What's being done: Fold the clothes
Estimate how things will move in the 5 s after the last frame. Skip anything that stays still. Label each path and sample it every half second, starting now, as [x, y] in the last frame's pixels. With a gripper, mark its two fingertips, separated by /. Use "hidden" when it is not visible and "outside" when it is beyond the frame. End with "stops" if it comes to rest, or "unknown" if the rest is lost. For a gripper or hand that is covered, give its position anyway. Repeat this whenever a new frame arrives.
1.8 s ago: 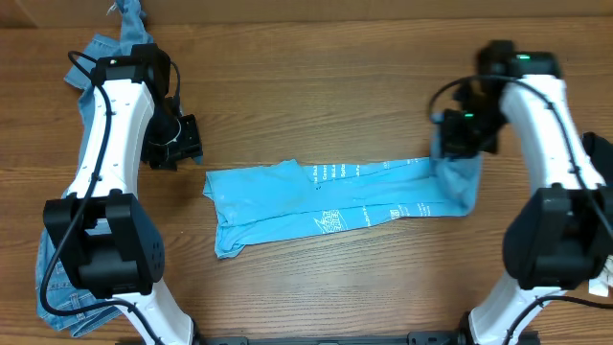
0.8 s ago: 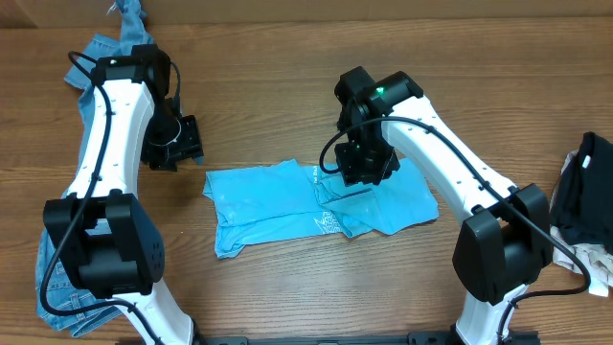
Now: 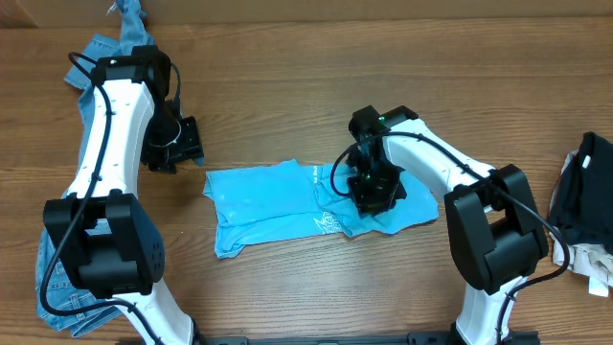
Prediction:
robot's left gripper: [178, 171]/[201, 164] [177, 170]/[201, 163] [177, 170]/[201, 163] [177, 170]/[201, 163] [177, 170]/[201, 163] [177, 170]/[201, 163] [177, 170]/[201, 163] [177, 170]/[201, 163] [177, 172]/[202, 164] [191, 192]/[221, 184] [229, 214]/[249, 207]
robot's right gripper: [362, 218]/[369, 216] [341, 199]/[361, 191] [317, 191]/[345, 180] [333, 190]/[337, 189] [336, 175]/[336, 174] [344, 180]/[346, 180] [347, 181]/[350, 180] [338, 166]/[340, 165] [317, 174]/[339, 166] [400, 139]/[426, 139] [403, 138]/[430, 139]

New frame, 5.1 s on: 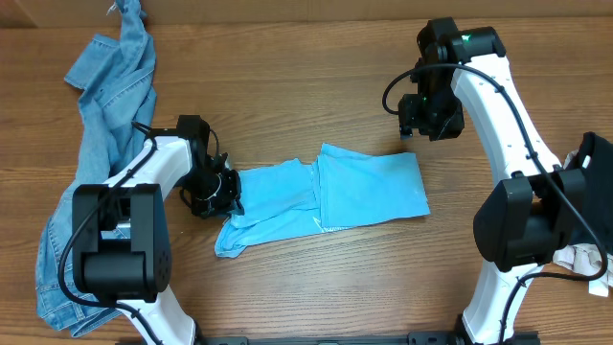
light blue t-shirt: [324, 196] [262, 195] [264, 190] [279, 197] [283, 198] [284, 198] [284, 198] [284, 198] [287, 185] [289, 167] [289, 167]
robot's left gripper: [240, 214]/[241, 213] [155, 188]/[155, 188] [251, 158]/[252, 158] [290, 180]/[310, 184] [281, 166]/[295, 169] [311, 174]/[321, 177] [257, 161]/[269, 160] [248, 226]/[262, 221] [245, 182]/[260, 175] [207, 139]/[230, 130] [203, 158]/[229, 146]
robot's right gripper: [403, 138]/[430, 139] [403, 139]/[430, 140] [403, 140]/[431, 140] [403, 140]/[431, 141] [402, 141]/[430, 142] [402, 143]/[430, 144] [401, 142]/[430, 144] [401, 142]/[430, 143] [402, 144]/[431, 144] [358, 131]/[391, 123] [325, 156]/[349, 140]

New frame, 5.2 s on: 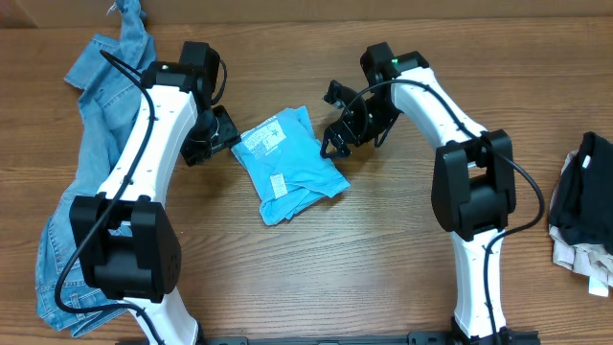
light blue t-shirt: [289, 167] [289, 167] [365, 146] [440, 125] [515, 103] [544, 128] [573, 152] [601, 176] [600, 178] [596, 187] [596, 187]
robot's right gripper: [324, 156]/[347, 140] [298, 169]/[313, 158] [307, 166]/[308, 166] [406, 119]/[408, 119] [540, 99]/[541, 100] outside outside outside outside [597, 184]/[597, 185] [602, 90]/[604, 98]

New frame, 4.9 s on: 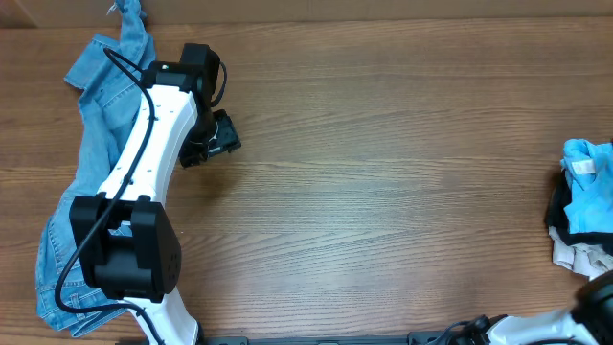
robot's left gripper: [199, 162]/[228, 151] [186, 151]/[232, 135] [168, 138]/[222, 122] [130, 240]/[188, 219] [129, 247]/[186, 224] [129, 247]/[186, 224] [128, 247]/[185, 224] [128, 247]/[185, 224] [128, 247]/[185, 224] [128, 247]/[185, 224] [145, 214]/[199, 204]
robot's right gripper: outside [429, 89]/[468, 86] [432, 114]/[485, 111] [450, 172]/[507, 172] [436, 170]/[488, 172] [465, 198]/[527, 196] [448, 217]/[505, 209] [433, 194]/[484, 188] stops

